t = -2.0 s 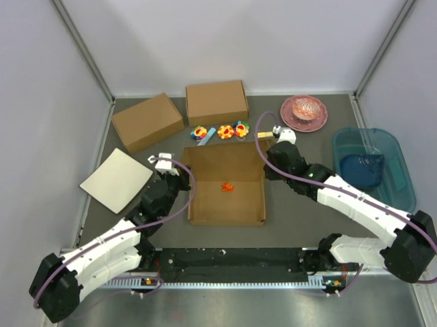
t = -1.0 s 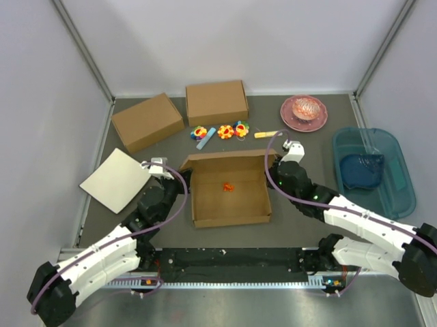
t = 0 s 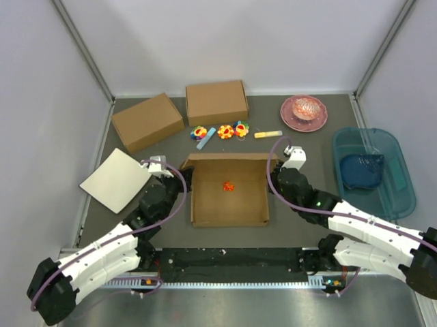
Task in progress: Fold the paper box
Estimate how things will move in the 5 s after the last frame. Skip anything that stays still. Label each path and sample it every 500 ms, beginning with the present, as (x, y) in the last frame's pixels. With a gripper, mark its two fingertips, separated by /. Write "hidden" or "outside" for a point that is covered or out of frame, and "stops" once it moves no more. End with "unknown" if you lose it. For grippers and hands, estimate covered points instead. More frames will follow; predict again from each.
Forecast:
brown cardboard box: (230, 189) (234, 191) (237, 192) (237, 192) (229, 187) (221, 183) (219, 184) (220, 187) stops
small orange toy: (229, 186) (232, 187) (235, 189) (235, 188) (228, 184) (221, 181) (219, 181) (221, 183) stops
robot's left gripper: (192, 167)/(192, 167) (194, 174)/(194, 174) (199, 172)/(199, 172) (198, 171)/(198, 171) (190, 169)/(190, 169) (185, 156)/(185, 156) (182, 164)/(182, 164) (181, 169)/(181, 169) stops
robot's right gripper: (268, 175)/(268, 175) (269, 176)/(269, 176) (272, 176)/(272, 176) (273, 178)/(273, 178) (264, 176)/(264, 176) (258, 173)/(258, 173) (256, 172)/(256, 172) (257, 174)/(257, 174) (263, 182)/(269, 182) (273, 165)/(280, 165) (227, 128)/(241, 125)

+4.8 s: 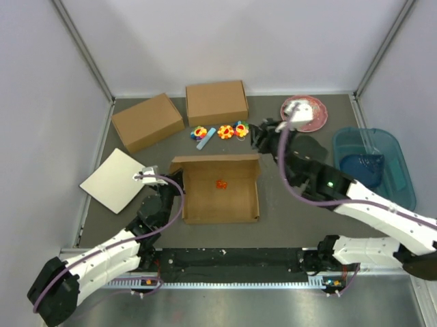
brown cardboard box: (220, 189) (219, 192) (217, 196) (216, 195) (218, 195) (219, 197) (220, 198) (222, 205) (225, 208) (227, 206) (228, 203)
robot's left gripper: (181, 170)/(181, 170) (182, 173)/(184, 172) (176, 180)/(185, 180) (155, 182)/(165, 180) (152, 171)/(164, 167) (178, 177)/(192, 176) (180, 188)/(193, 186) (188, 197)/(195, 196) (189, 204)/(197, 203) (192, 202)/(199, 201) (193, 195)/(200, 193)
robot's right gripper: (249, 123)/(262, 122) (216, 149)/(229, 144) (222, 161)/(235, 156) (224, 162)/(237, 158) (233, 183)/(244, 177) (237, 189)/(250, 183) (244, 192)/(265, 188) (241, 210)/(259, 207) (246, 210)/(264, 208) (249, 213)/(262, 213) (257, 204)/(272, 204)

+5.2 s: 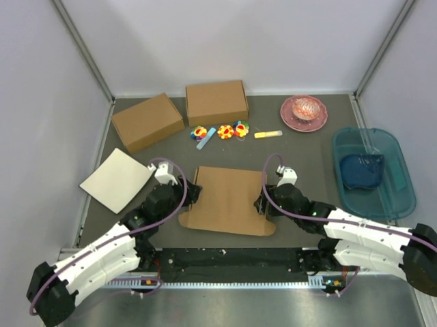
brown cardboard box: (229, 201) (227, 199) (231, 196) (232, 194) (232, 192) (233, 195) (233, 196) (233, 196) (234, 197) (234, 193) (234, 189)
robot's left gripper: (190, 188)/(200, 186) (182, 192)/(197, 191) (196, 189)/(200, 189) (195, 189)/(201, 188) (199, 186)/(199, 186) (187, 186)/(197, 184) (182, 193)/(183, 193) (189, 194)/(189, 194) (194, 198)/(194, 198) stops
robot's right gripper: (256, 202)/(271, 202) (254, 200)/(271, 200) (256, 196)/(270, 195) (263, 188)/(274, 188) (262, 187)/(267, 187) (264, 185)/(278, 185) (282, 197)/(284, 197) (275, 196)/(275, 196) (271, 200)/(271, 200) (273, 197)/(273, 197) (273, 183)/(273, 183)

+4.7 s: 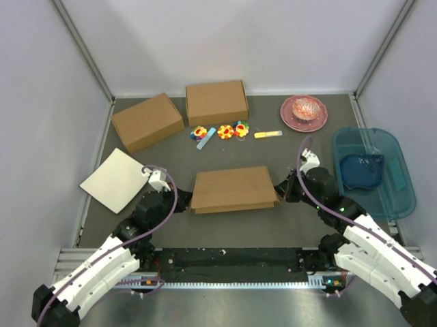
brown cardboard box: (234, 190) (234, 188) (234, 188) (234, 187) (230, 186) stops
robot's left gripper: (194, 193)/(194, 193) (191, 189)/(191, 189) (192, 183)/(192, 183) (191, 188)/(191, 188) (186, 186)/(188, 185) (175, 180)/(182, 177) (158, 177)/(168, 173) (151, 172)/(164, 168) (160, 171)/(173, 170) (164, 170)/(177, 170) (178, 174)/(188, 175)
robot's right gripper: (273, 187)/(274, 187) (274, 183)/(274, 183) (275, 186)/(276, 186) (273, 180)/(273, 181) (272, 179)/(276, 180) (280, 171)/(288, 172) (285, 164)/(295, 164) (272, 174)/(282, 171) (273, 173)/(278, 171) (272, 173)/(275, 172) (271, 174)/(274, 173)

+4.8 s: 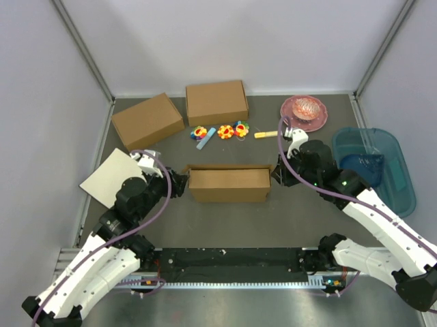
robot's left gripper: (176, 172)/(188, 174) (180, 174)/(186, 175) (184, 174)/(184, 174) (184, 172)/(184, 172) (184, 171)/(184, 171) (184, 171)/(184, 171) (185, 171)/(185, 171) (186, 170)/(186, 170) (187, 168)/(187, 168) (185, 170)/(189, 170) (181, 171)/(186, 172)
robot's right gripper: (271, 173)/(275, 172) (269, 174)/(271, 174) (267, 174)/(268, 174) (266, 174)/(266, 174) (265, 174)/(265, 174) (265, 173)/(265, 173) (266, 170)/(267, 170) stops

